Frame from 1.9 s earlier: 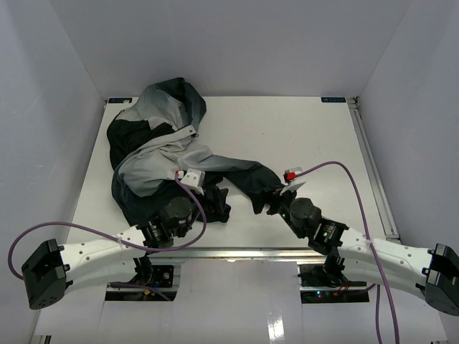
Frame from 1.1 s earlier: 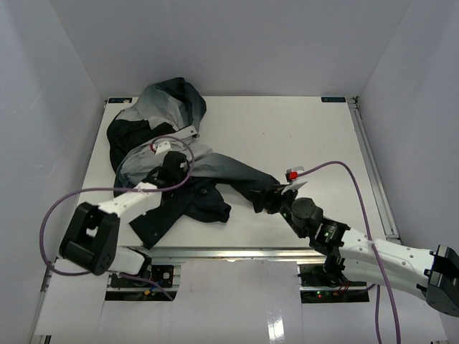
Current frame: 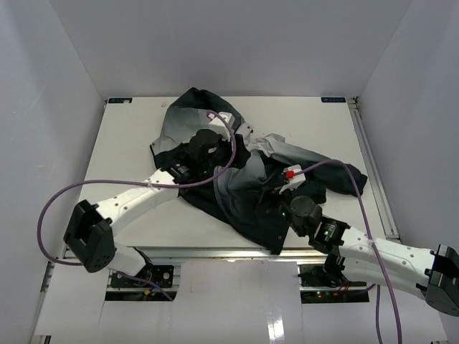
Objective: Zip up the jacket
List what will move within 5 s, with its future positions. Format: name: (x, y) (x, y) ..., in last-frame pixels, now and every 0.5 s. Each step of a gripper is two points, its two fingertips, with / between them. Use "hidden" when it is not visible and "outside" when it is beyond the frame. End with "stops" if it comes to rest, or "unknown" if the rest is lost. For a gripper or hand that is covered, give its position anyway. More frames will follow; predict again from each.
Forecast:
grey and black hooded jacket: (244, 166) (244, 166) (244, 166) (244, 165) (246, 163) (248, 163) (238, 170) (241, 174) stops
robot's left gripper: (231, 149)/(249, 153) (174, 172)/(190, 167) (171, 194)/(185, 187) (175, 192)/(183, 187) (171, 176)/(171, 176) (152, 161)/(152, 161) (116, 151)/(116, 151) (188, 141)/(188, 141) (213, 177)/(217, 178) (182, 150)/(195, 148) (156, 168)/(167, 163)
robot's right gripper: (248, 191)/(269, 185) (219, 193)/(231, 185) (220, 211)/(231, 203) (220, 207)/(228, 202) (247, 179)/(247, 179) (296, 171)/(296, 171) (314, 160)/(314, 160) (293, 154)/(293, 154) (253, 198)/(262, 195) (244, 182)/(257, 177) (195, 223)/(205, 212)

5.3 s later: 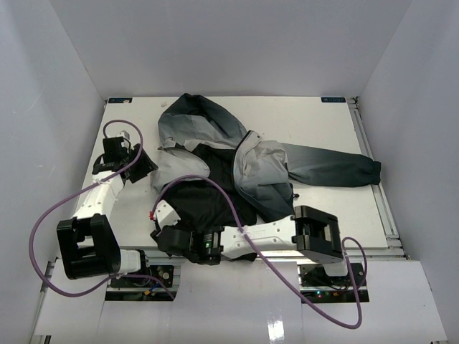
grey and black hooded jacket: (239, 174) (239, 174) (239, 174) (239, 174) (238, 174) (234, 172) (231, 171) stops
robot's left gripper: (146, 174)/(156, 167) (150, 179)/(159, 173) (157, 175)/(157, 175) (157, 176)/(157, 176) (145, 176)/(145, 176) (133, 161)/(133, 161) (126, 158)/(126, 158) (120, 150)/(128, 143) (156, 152)/(164, 148) (194, 169)/(204, 169) (230, 196)/(240, 199)
robot's right gripper: (164, 238)/(178, 225) (157, 241)/(173, 228) (168, 237)/(173, 234) (194, 230)/(194, 230) (200, 202)/(200, 201) (219, 179)/(219, 179) (238, 190)/(238, 190) (227, 187)/(227, 187) (238, 163)/(238, 163) (237, 165)/(248, 166) (255, 161)/(271, 160)

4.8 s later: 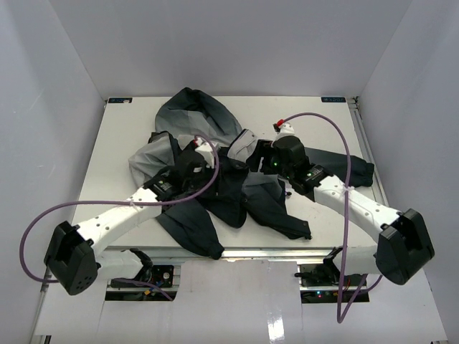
grey and black hooded jacket: (229, 170) (229, 170) (229, 170) (229, 166) (228, 168) (228, 168) (228, 168) (224, 169) (220, 170) stops
robot's left gripper: (218, 184)/(228, 187) (230, 197)/(240, 200) (209, 206)/(209, 206) (194, 213)/(194, 213) (177, 210)/(189, 207) (168, 177)/(183, 169) (172, 165)/(177, 162) (164, 141)/(164, 141) (161, 138)/(161, 138) (158, 142)/(158, 142) (135, 135)/(135, 135)
robot's right gripper: (247, 161)/(262, 161) (258, 182)/(274, 178) (270, 172)/(270, 172) (290, 159)/(290, 159) (285, 159)/(299, 160) (240, 170)/(252, 162) (227, 189)/(236, 182) (213, 196)/(213, 196) (205, 196)/(205, 196) (198, 211)/(198, 211) (162, 223)/(162, 223)

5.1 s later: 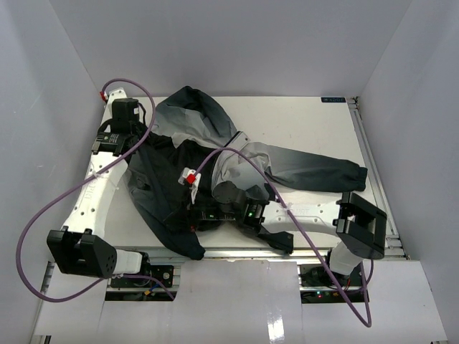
robot's left gripper: (132, 135)/(132, 135) (154, 144)/(155, 143) (164, 138)/(174, 135) (154, 121)/(170, 118) (175, 120)/(191, 120) (213, 153)/(223, 155) (231, 174)/(238, 177) (242, 181)/(249, 184) (243, 183)/(251, 185) (251, 182)/(256, 184) (257, 186)/(257, 186)
robot's right gripper: (163, 222)/(163, 222) (191, 217)/(192, 215) (214, 201)/(221, 197) (234, 217)/(245, 207) (241, 213)/(241, 213) (253, 167)/(253, 167) (242, 155)/(242, 155) (243, 149)/(243, 149) (247, 151)/(247, 151) (251, 156)/(251, 156) (250, 159)/(253, 159)

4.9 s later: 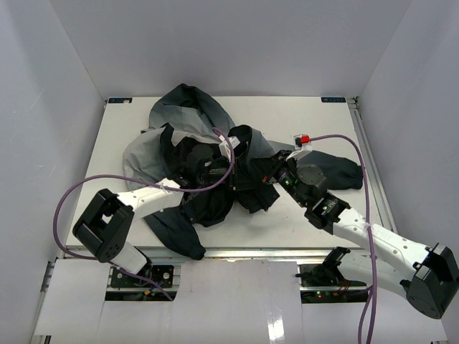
robot's left gripper: (256, 185)/(257, 185) (250, 194)/(250, 194) (248, 198)/(248, 198) (247, 197)/(247, 197) (245, 196)/(245, 196) (245, 196)/(245, 196) (245, 197)/(245, 197) (245, 195)/(245, 196) (217, 182)/(223, 183) (189, 195)/(195, 192) (176, 208)/(183, 203)
robot's right gripper: (252, 159)/(252, 159) (251, 186)/(261, 179) (250, 209)/(254, 201) (251, 215)/(255, 208) (252, 217)/(255, 212) (250, 223)/(252, 218) (249, 219)/(253, 214) (250, 217)/(250, 217) (245, 214)/(245, 214) stops

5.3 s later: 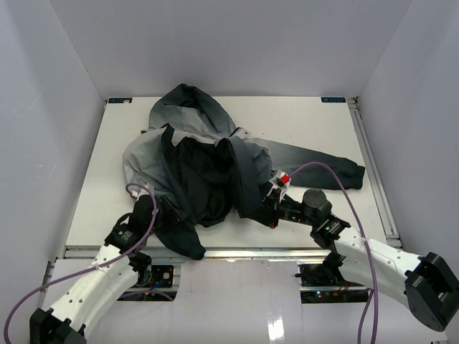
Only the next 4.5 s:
robot's left gripper: (179, 221)/(187, 214) (188, 216)/(196, 210) (187, 216)/(195, 209) (190, 210)/(195, 206) (193, 209)/(196, 207) (195, 214)/(200, 210) (196, 211)/(199, 209) (200, 205)/(200, 205) (208, 205)/(208, 205) (208, 206)/(208, 206)
robot's right gripper: (245, 213)/(245, 213) (245, 214)/(245, 214) (245, 215)/(245, 214) (245, 215)/(245, 215) (245, 215)/(245, 215) (245, 216)/(245, 216) (245, 216)/(245, 216) (244, 217)/(244, 217) (236, 212)/(237, 212) (231, 215)/(231, 214)

